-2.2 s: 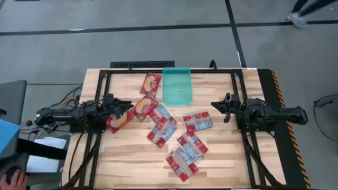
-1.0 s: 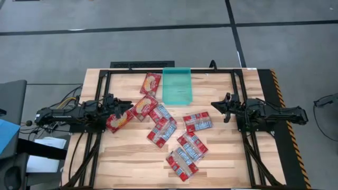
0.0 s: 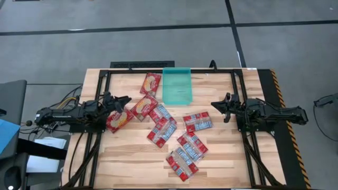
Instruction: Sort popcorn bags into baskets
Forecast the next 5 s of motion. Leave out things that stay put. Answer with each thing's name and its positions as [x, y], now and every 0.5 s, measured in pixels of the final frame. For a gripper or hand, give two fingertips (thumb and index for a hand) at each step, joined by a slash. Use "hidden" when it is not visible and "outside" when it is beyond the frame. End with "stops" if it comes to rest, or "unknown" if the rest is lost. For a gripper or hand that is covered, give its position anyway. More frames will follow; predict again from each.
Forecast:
red popcorn bag: [120, 119] [120, 119] [120, 119] [120, 119] [120, 119] [120, 120] [122, 123] [130, 120] [142, 100] [159, 79] [171, 73]
robot's left gripper: [128, 95]/[131, 98] [124, 91]/[127, 91] [127, 91]/[127, 92] [126, 100]/[133, 105] [118, 103]/[125, 109] [118, 110]/[125, 114] [121, 118]/[125, 120] [128, 117]/[128, 117] [143, 92]/[143, 92] [161, 68]/[161, 68] [170, 72]/[171, 72]

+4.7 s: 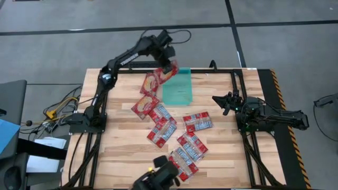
red popcorn bag: [166, 72] [175, 73] [179, 76] [177, 78] stops
red popcorn bag: [151, 84] [151, 84] [151, 84] [151, 84] [151, 84] [151, 84] [151, 84] [151, 84] [151, 84] [151, 84] [156, 79]
human hand: outside outside [168, 185]/[171, 177] [166, 182]/[170, 173] [162, 181]/[165, 172] [160, 183]/[162, 172] outside outside outside outside outside
robot's left gripper: [169, 65]/[169, 65] [176, 70]/[176, 70] [184, 69]/[184, 69] [179, 71]/[179, 71] [178, 69]/[179, 72] [164, 59]/[168, 64] [148, 68]/[154, 72] [146, 77]/[152, 79] [144, 84]/[150, 85] [145, 87]/[146, 87] [144, 86]/[144, 86]

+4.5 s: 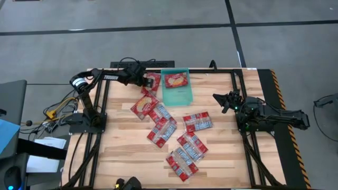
red popcorn bag: [151, 84] [156, 79] [160, 74] [168, 77] [178, 84] [176, 91] [176, 90] [175, 92] [176, 93] stops
red popcorn bag: [145, 106] [141, 110] [138, 113] stops
robot's left gripper: [145, 87]/[146, 87] [144, 86]/[144, 86] [150, 72]/[150, 72] [167, 68]/[167, 68] [177, 77]/[177, 77] [175, 86]/[175, 86] [177, 86]/[176, 88] [175, 77]/[176, 82] [173, 75]/[174, 78] [177, 82]/[178, 85] [161, 80]/[162, 85]

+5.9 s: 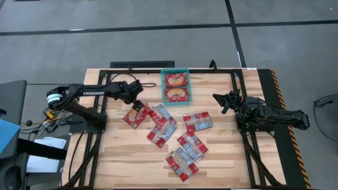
red popcorn bag: [137, 115] [139, 113] [143, 112] [145, 108] [150, 93] [160, 80] [170, 76] [173, 79] stops
robot's left gripper: [132, 97]/[138, 103] [133, 106]/[139, 111] [138, 107]/[138, 107] [144, 99]/[144, 99] [148, 84]/[148, 84] [158, 71]/[158, 71] [171, 66]/[171, 66] [173, 69]/[173, 69] [176, 65]/[177, 68] [164, 79]/[165, 84] [155, 102]/[155, 107]

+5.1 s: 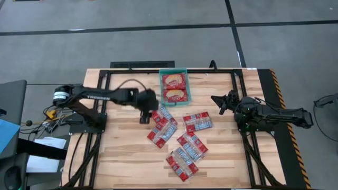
red popcorn bag with blue label: [162, 132] [162, 132] [163, 134] [166, 135] [166, 129] [165, 120] [167, 106] [171, 91] [174, 88] [175, 93] [175, 94]
robot's left gripper: [156, 107]/[155, 113] [155, 122]/[156, 127] [158, 123]/[161, 127] [160, 129]/[162, 130] [164, 131]/[164, 131] [164, 117]/[164, 117] [162, 86]/[162, 86] [168, 77]/[168, 77] [174, 79]/[174, 79] [175, 88]/[175, 88] [175, 87]/[175, 89]

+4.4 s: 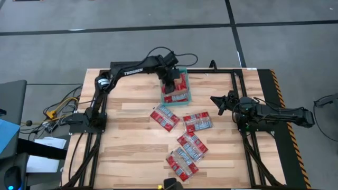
red popcorn bag with blue label: [165, 118] [165, 118] [165, 118] [165, 118] [165, 118] [165, 118] [164, 121] [162, 126] [162, 114] [162, 99] [161, 84]
robot's left gripper: [175, 87]/[175, 87] [175, 87]/[175, 88] [171, 80]/[172, 86] [156, 103]/[156, 109] [151, 106]/[154, 110] [152, 104]/[157, 109] [155, 112]/[158, 115] [155, 117]/[155, 117] [158, 111]/[158, 111] [164, 100]/[164, 100] [161, 77]/[161, 77]

